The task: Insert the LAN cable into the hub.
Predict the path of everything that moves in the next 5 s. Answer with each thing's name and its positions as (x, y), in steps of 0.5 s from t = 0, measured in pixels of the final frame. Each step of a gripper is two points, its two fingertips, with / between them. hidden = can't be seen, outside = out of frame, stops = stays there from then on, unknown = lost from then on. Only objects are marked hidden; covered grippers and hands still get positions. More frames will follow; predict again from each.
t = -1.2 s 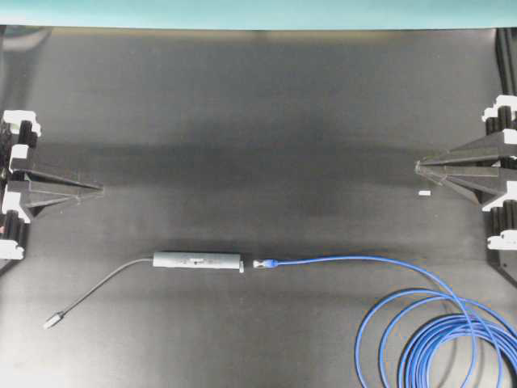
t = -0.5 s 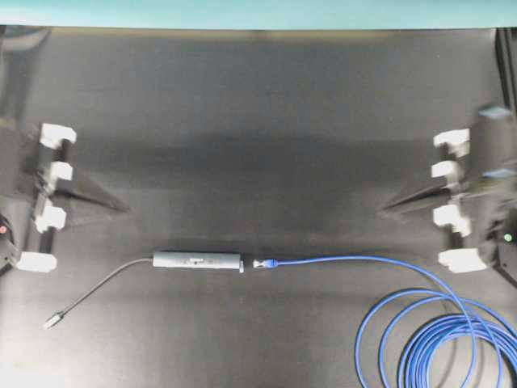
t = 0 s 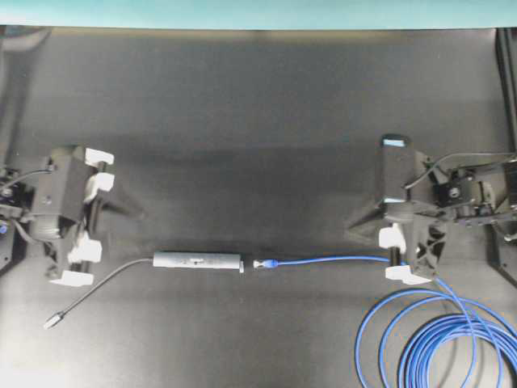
silver USB hub: (197, 260) (197, 260) (197, 260) (197, 260) (197, 260) (192, 263) (184, 258) (176, 253) (176, 255) (184, 255) (187, 256)
blue LAN cable plug: (266, 264) (266, 264) (266, 264) (266, 264) (266, 264) (266, 264) (266, 264) (266, 264) (262, 267) (255, 263) (252, 263)
robot's left gripper: (168, 218)/(164, 242) (169, 212)/(162, 259) (182, 224)/(175, 267) (210, 237)/(205, 276) (207, 245)/(204, 279) (209, 251)/(207, 269) (198, 239)/(197, 258) (196, 241)/(194, 261) (195, 243)/(194, 263) (203, 243)/(201, 263) (209, 244)/(206, 265)
robot's right gripper: (343, 231)/(343, 218) (328, 251)/(327, 196) (322, 251)/(321, 194) (320, 251)/(319, 195) (322, 256)/(321, 200) (322, 265)/(321, 210) (294, 275)/(293, 225) (277, 281)/(277, 235) (271, 270)/(271, 263) (263, 267)/(263, 260) (254, 267)/(254, 259)

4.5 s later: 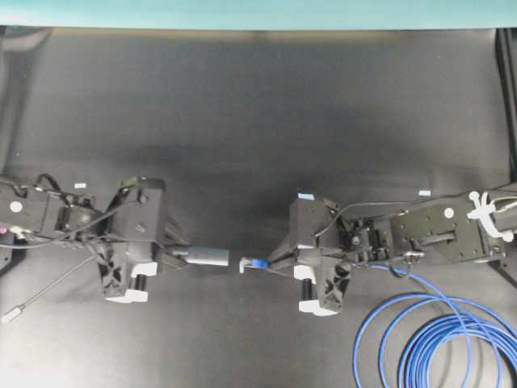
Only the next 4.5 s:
silver USB hub: (184, 255) (187, 256) (190, 257) (192, 259) (195, 260) (196, 260) (198, 260) (198, 257) (198, 252) (199, 247)
blue LAN cable plug: (255, 263) (252, 263) (248, 264) (248, 265) (249, 267) (248, 266) (247, 265) (247, 261) (247, 256) (248, 251)
robot's left gripper: (203, 243)/(200, 263) (209, 244)/(206, 265) (214, 245)/(211, 266) (219, 248)/(216, 269) (223, 250)/(219, 270) (229, 249)/(225, 269) (236, 250)/(232, 270) (230, 245)/(226, 265) (230, 243)/(226, 263) (230, 238)/(227, 257)
robot's right gripper: (263, 268)/(263, 260) (254, 267)/(254, 259) (254, 268)/(254, 260) (253, 268)/(252, 261) (254, 266)/(254, 259) (253, 265)/(253, 257) (245, 263)/(246, 255) (247, 260)/(248, 253) (252, 281)/(255, 228) (281, 279)/(281, 224)

